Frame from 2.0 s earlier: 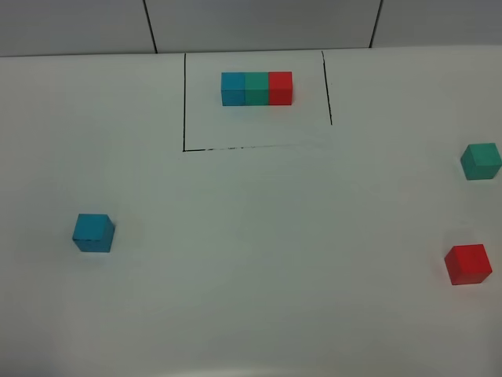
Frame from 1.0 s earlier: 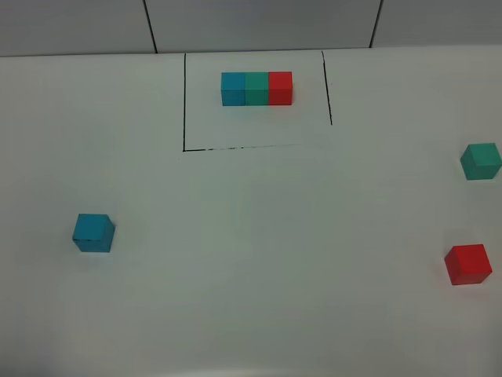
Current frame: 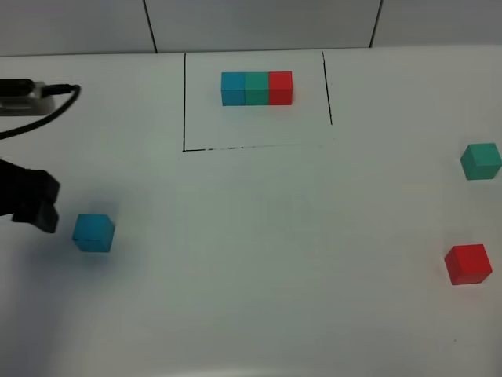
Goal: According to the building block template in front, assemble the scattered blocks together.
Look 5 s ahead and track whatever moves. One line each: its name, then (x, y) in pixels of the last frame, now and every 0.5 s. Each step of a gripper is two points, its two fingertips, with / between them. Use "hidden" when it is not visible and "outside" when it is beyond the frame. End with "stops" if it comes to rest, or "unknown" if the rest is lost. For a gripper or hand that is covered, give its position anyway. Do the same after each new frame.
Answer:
blue cube: (94, 232) (94, 232) (94, 232) (94, 232) (94, 234) (89, 220) hidden hidden (256, 162) (258, 168) (259, 174)
left gripper: (0, 224)/(50, 232) (24, 227)/(89, 237) (40, 230)/(106, 240) (55, 233)/(117, 242) (71, 243)/(110, 249) (68, 227)/(100, 237) (132, 204)/(154, 205) (191, 184)/(207, 191) (238, 167)/(243, 186) (249, 167)/(249, 189) (251, 172)/(252, 195)

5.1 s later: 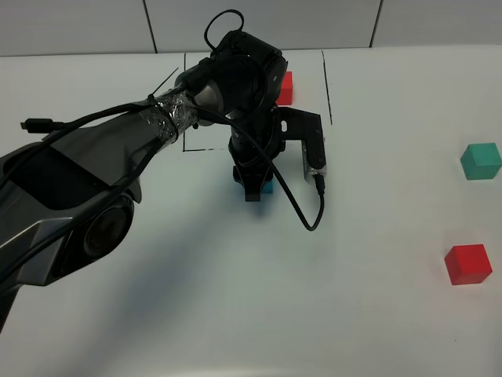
left gripper: (251, 174)/(253, 196) (252, 173)/(254, 196) (248, 165)/(249, 189) (230, 136)/(227, 156) (212, 107)/(204, 123) (103, 99)/(101, 123) (18, 98)/(18, 123) outside outside outside outside

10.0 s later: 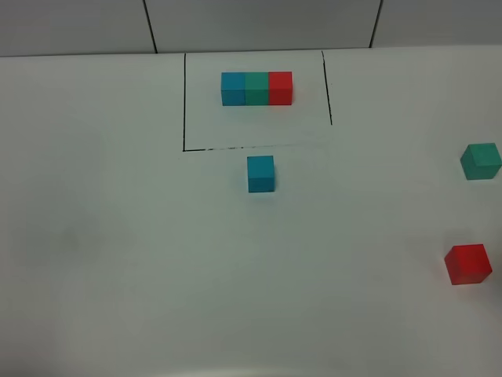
green cube: (481, 161) (481, 161) (481, 161) (482, 159) (469, 160) (415, 167) (361, 174) (330, 180) (316, 174) (297, 169) (292, 170)
right gripper: outside (464, 157)/(500, 154) (457, 164)/(500, 162) (465, 169)/(500, 166) (462, 176)/(487, 169) (419, 185)/(430, 172) (377, 194)/(374, 175) (352, 202)/(342, 178) (335, 195)/(327, 173) (314, 188)/(307, 167) (307, 189)/(301, 167)

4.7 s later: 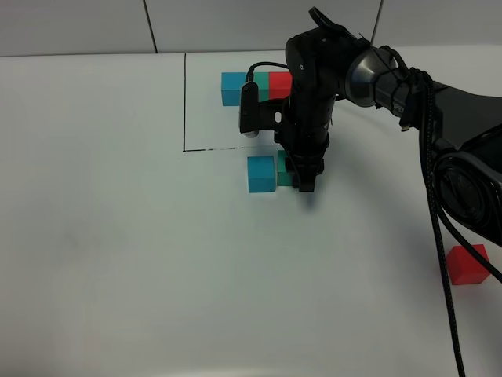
red cube: (468, 264) (468, 264) (468, 264) (468, 264) (468, 264) (468, 264) (468, 264) (468, 264) (468, 264) (455, 238) (431, 199)
right gripper: (307, 188)/(300, 166) (308, 189)/(302, 168) (308, 191)/(302, 169) (306, 193)/(300, 171) (304, 194)/(298, 172) (312, 191)/(306, 169) (362, 203)/(354, 183) (427, 242)/(417, 227) (456, 271)/(441, 265) (443, 256)/(436, 240) (420, 229)/(424, 197)

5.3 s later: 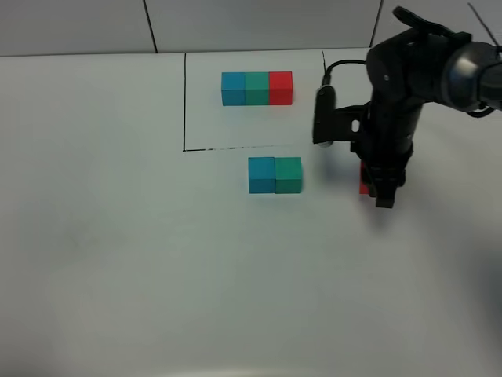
red cube: (375, 176) (344, 175) (339, 174) (334, 174) (329, 174) (326, 174) (324, 174) (320, 174) (316, 175) stops
right gripper: (384, 205)/(380, 177) (359, 199)/(352, 174) (353, 198)/(347, 174) (347, 197)/(341, 173) (340, 195)/(335, 172) (337, 195)/(332, 171) (334, 194)/(329, 172) (330, 195)/(325, 173) (326, 197)/(322, 174) stops

